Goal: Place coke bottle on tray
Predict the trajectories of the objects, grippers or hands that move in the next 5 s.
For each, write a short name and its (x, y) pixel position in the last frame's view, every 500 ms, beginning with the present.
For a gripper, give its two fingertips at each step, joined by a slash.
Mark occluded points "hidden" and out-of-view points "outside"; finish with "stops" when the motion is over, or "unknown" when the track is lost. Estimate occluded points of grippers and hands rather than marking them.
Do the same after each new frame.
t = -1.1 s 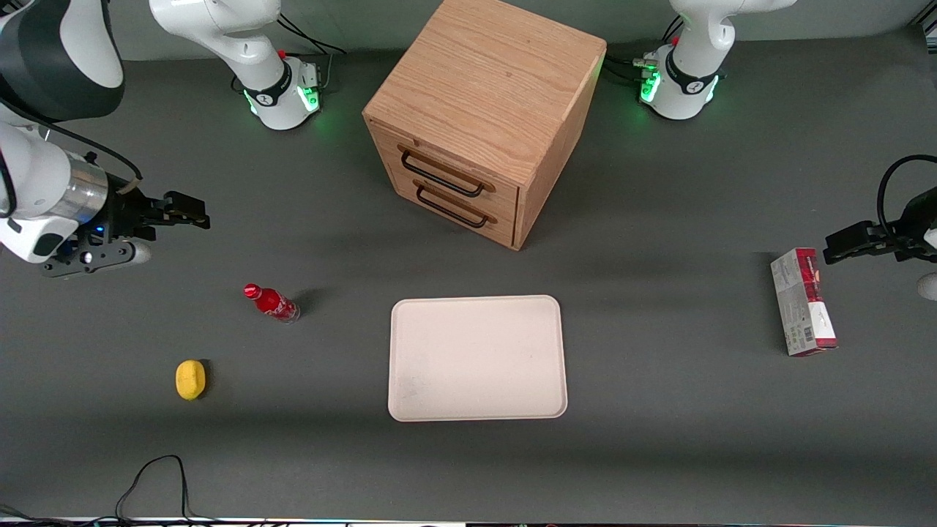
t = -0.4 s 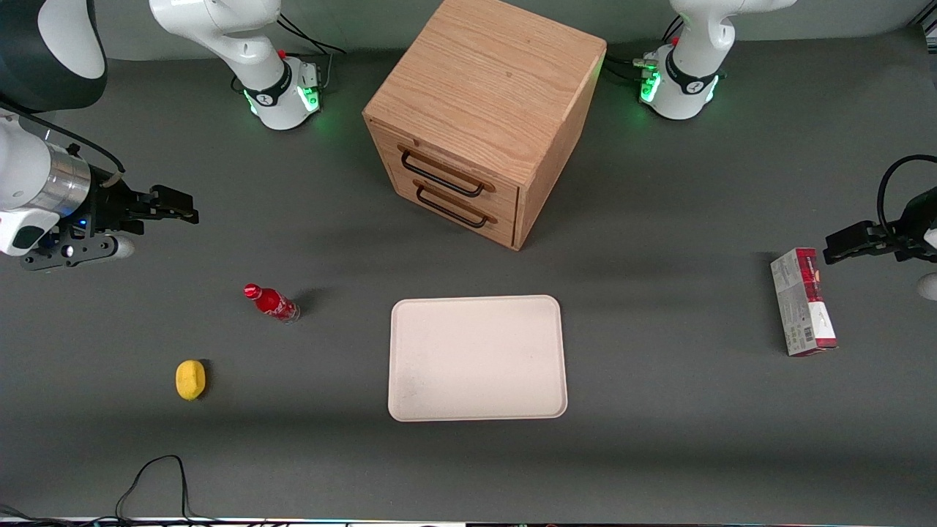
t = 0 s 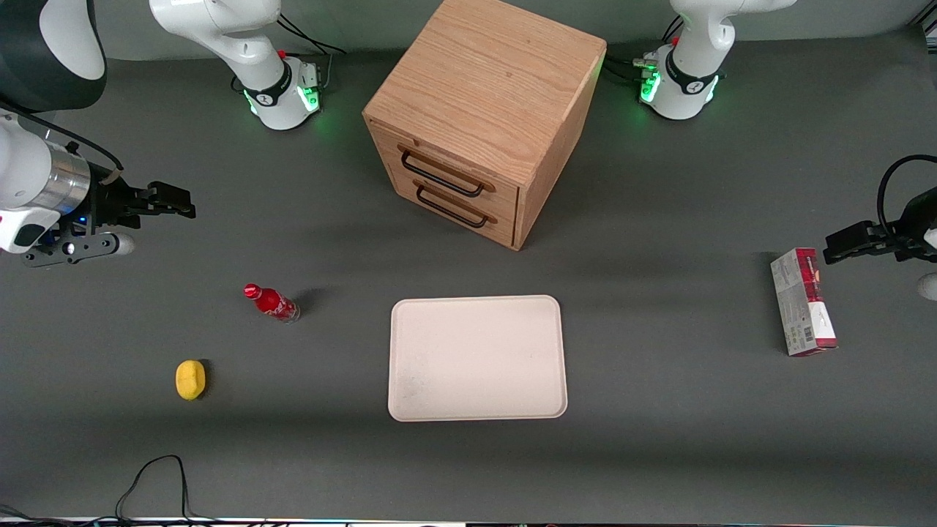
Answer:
red coke bottle: (272, 303) (272, 303) (272, 303) (272, 303) (272, 303) (272, 303) (272, 303) (272, 303) (272, 303) (263, 302) (231, 293)
gripper: (142, 222)/(192, 213) (140, 214)/(190, 204) (139, 191)/(190, 180) (150, 226)/(200, 216) (200, 292)/(244, 285) (223, 299)/(265, 292) (229, 292)/(270, 285) (234, 290)/(273, 283) (250, 288)/(263, 286) (246, 291)/(259, 289) (189, 265)/(204, 262)

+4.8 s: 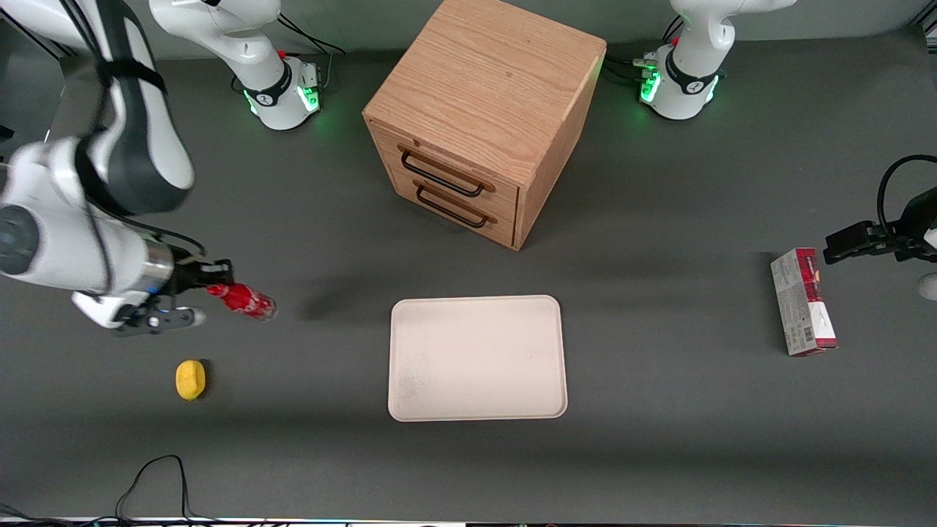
red coke bottle: (244, 300) (208, 282) (294, 321) (383, 372) (398, 381) stops
gripper: (215, 282)/(229, 279) (170, 258)/(187, 255) (261, 298)/(277, 295) (365, 353)/(379, 351) (382, 361)/(396, 360) (383, 360)/(397, 359) (369, 360)/(408, 358) (365, 359)/(410, 358) (333, 331)/(381, 328) (215, 260)/(266, 253) (136, 208)/(187, 198)

